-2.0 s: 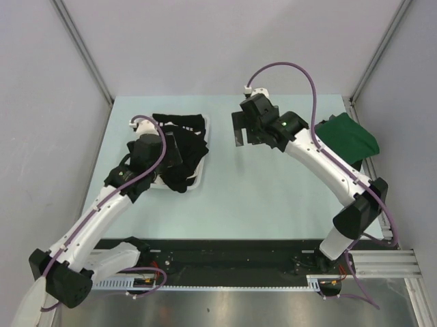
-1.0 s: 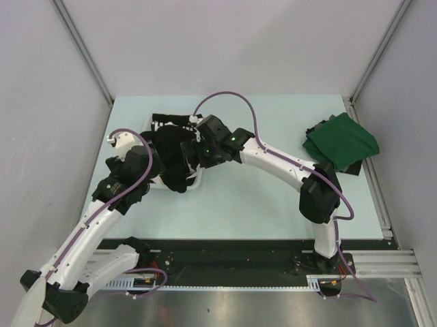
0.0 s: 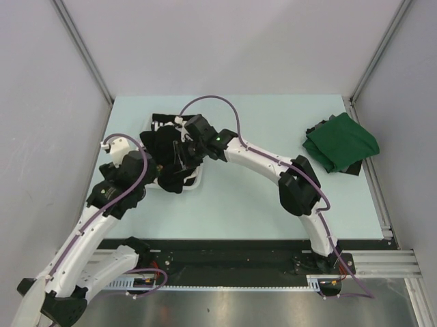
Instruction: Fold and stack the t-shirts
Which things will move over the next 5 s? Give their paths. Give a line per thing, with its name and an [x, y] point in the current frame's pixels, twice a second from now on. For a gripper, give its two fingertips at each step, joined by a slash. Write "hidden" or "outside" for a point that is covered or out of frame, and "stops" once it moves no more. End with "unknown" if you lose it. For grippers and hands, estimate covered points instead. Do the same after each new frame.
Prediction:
plain black t-shirt: [171, 157] [179, 145] [283, 110] [252, 189] [248, 193] stops
white laundry basket: [176, 153] [176, 153] [176, 153] [176, 153] [175, 153] [175, 153] [162, 153] [146, 153] [129, 153] [116, 154] [112, 154]
white floral t-shirt: [171, 156] [171, 156] [171, 156] [171, 156] [170, 156] [169, 156] [157, 156] [141, 156] [125, 155] [113, 157] [109, 158]
black t-shirt with white lettering: [180, 139] [180, 139] [180, 139] [180, 139] [179, 139] [178, 139] [166, 139] [150, 139] [134, 138] [122, 139] [118, 140]
robot's left gripper: [123, 177]/[147, 166] [127, 181]/[151, 171] [140, 176]/[163, 167] [158, 161]/[181, 156] [189, 151]/[207, 148] [229, 138]/[229, 138] [220, 143]/[220, 143] [201, 153]/[201, 153] [169, 153]/[169, 153] [159, 160]/[159, 160] [160, 156]/[166, 154]
robot's right gripper: [174, 172]/[178, 171] [195, 136]/[195, 136] [274, 94]/[274, 94] [258, 149]/[267, 150] [264, 142]/[277, 145] [270, 143]/[284, 146] [282, 144]/[296, 148] [279, 144]/[292, 147] [278, 145]/[291, 149] [279, 150]/[292, 154] [275, 166]/[288, 170]

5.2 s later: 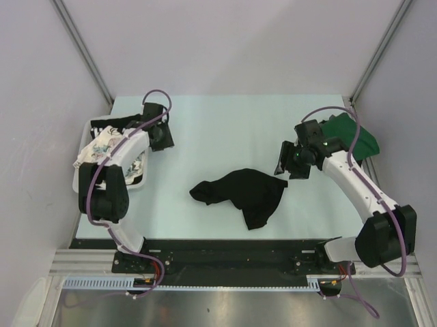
plain black t-shirt: [246, 193] [246, 193] [246, 193] [246, 193] [246, 191] [249, 157] [257, 108] [250, 117] [242, 125] [284, 127] [284, 129]
robot's left gripper: [165, 149]/[172, 147] [183, 146]/[192, 144] [184, 141]/[194, 140] [183, 141]/[193, 140] [183, 141]/[193, 140] [183, 149]/[192, 148] [182, 151]/[192, 150] [178, 148]/[187, 147] [174, 150]/[184, 149] [182, 153]/[191, 152] [213, 164]/[221, 164]
robot's right gripper: [275, 173]/[289, 177] [276, 178]/[289, 182] [281, 182]/[293, 185] [282, 184]/[291, 186] [282, 184]/[282, 184] [265, 120]/[265, 120] [286, 62]/[286, 62] [213, 118]/[213, 118] [271, 70]/[271, 70] [291, 61]/[291, 61] [286, 75]/[286, 75]

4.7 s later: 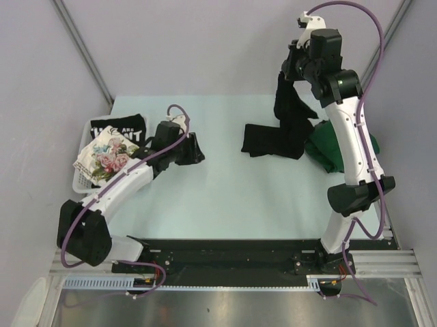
plain black t-shirt: [285, 128] [284, 129] [285, 131] [287, 132] [288, 133] [269, 132] [230, 128] [221, 121] [222, 117] [226, 118] [231, 105]
robot's left gripper: [196, 158]/[204, 157] [231, 162]/[239, 162] [243, 152]/[252, 152] [240, 153]/[249, 154] [245, 148]/[250, 149] [232, 139]/[232, 139] [155, 88]/[155, 88] [143, 99]/[143, 99] [141, 78]/[141, 78] [167, 82]/[167, 82] [148, 49]/[148, 49]
robot's right gripper: [284, 66]/[284, 66] [294, 82]/[294, 82] [310, 84]/[310, 84] [313, 88]/[313, 88] [313, 94]/[313, 94] [316, 103]/[316, 103] [325, 103]/[325, 103] [331, 108]/[331, 108] [338, 81]/[338, 81] [316, 78]/[316, 78] [323, 47]/[323, 47]

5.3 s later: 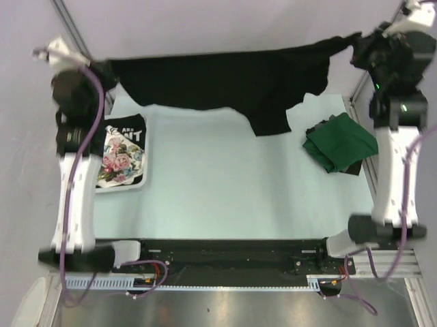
plain black t-shirt: [236, 82] [238, 144] [230, 173] [225, 191] [225, 191] [225, 191] [225, 191] [225, 191] [225, 191] [225, 190] [227, 187]
robot's left gripper: [107, 61]/[107, 61] [135, 170]/[135, 170] [131, 204]/[139, 200] [131, 173]/[138, 170] [141, 159]/[148, 156] [151, 154]/[151, 154] [158, 152]/[161, 150] stops
robot's right gripper: [357, 41]/[357, 41] [333, 156]/[333, 156] [312, 187]/[319, 193] [305, 171]/[313, 177] [284, 132]/[292, 136] [279, 125]/[281, 125] [282, 129]/[287, 130] [282, 133]/[287, 135] [279, 132]/[284, 133] [274, 132]/[274, 132] [280, 122]/[280, 122]

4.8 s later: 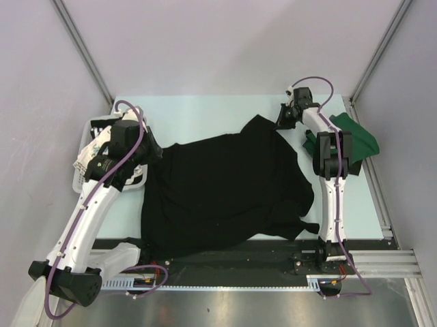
plain black t-shirt: [225, 189] [229, 184] [233, 180] [233, 180] [233, 180] [233, 180] [233, 180] [232, 178] [231, 173] [229, 169] [228, 166]
robot's left gripper: [157, 150]/[161, 149] [156, 152]/[160, 151] [159, 151]/[163, 150] [162, 150]/[168, 149] [171, 143]/[180, 141] [153, 128]/[163, 126] [158, 134]/[167, 133] [164, 135]/[164, 135] [157, 122]/[157, 122] [157, 116]/[157, 116] [160, 105]/[160, 105]
robot's right gripper: [275, 128]/[275, 128] [289, 121]/[289, 121] [303, 120]/[303, 120] [296, 117]/[300, 119] [306, 74]/[311, 76] [304, 97]/[309, 99] [315, 90]/[320, 92] [314, 93]/[320, 95] [311, 96]/[317, 98] [306, 99]/[312, 101] [300, 105]/[306, 106]

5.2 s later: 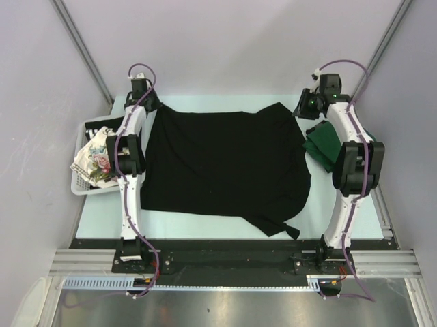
robot's left gripper: [161, 105]/[161, 105] [158, 108]/[158, 108] [158, 113]/[158, 113] [158, 116]/[158, 116] [159, 117]/[159, 117] [159, 116]/[159, 116] [159, 116]/[159, 116] [160, 116]/[160, 116] [160, 116]/[160, 116] [160, 116]/[160, 116] [158, 101]/[158, 101]
robot's right gripper: [293, 115]/[298, 116] [290, 113]/[295, 115] [292, 115]/[297, 116] [293, 117]/[298, 118] [296, 118]/[296, 118] [287, 115]/[292, 117] [291, 115]/[297, 116] [291, 115]/[297, 117] [287, 117]/[291, 119] [290, 118]/[290, 118] [291, 110]/[291, 110]

